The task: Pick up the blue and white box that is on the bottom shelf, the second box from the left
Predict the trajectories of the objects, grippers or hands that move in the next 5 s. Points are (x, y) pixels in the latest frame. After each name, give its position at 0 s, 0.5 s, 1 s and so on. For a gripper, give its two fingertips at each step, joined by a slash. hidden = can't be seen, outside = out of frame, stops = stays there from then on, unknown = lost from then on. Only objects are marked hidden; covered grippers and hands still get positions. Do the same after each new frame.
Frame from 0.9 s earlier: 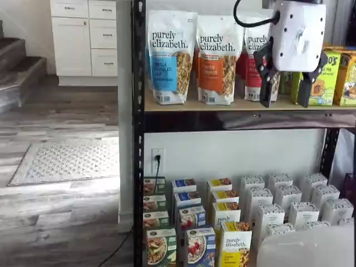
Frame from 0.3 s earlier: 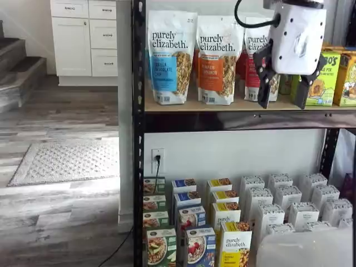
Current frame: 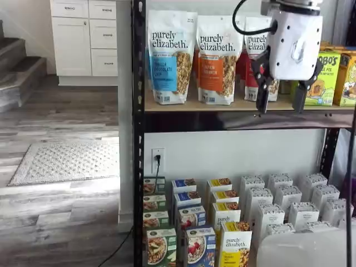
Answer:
white gripper with black fingers: (263, 113)/(299, 112) (259, 129)/(294, 127) (251, 148)/(286, 146) (241, 166)/(274, 165) (230, 183)/(261, 182) (222, 194)/(252, 193) (218, 203)/(248, 201) (214, 209)/(243, 207) (210, 214)/(238, 213) (205, 219)/(233, 217) (203, 221)/(229, 220)

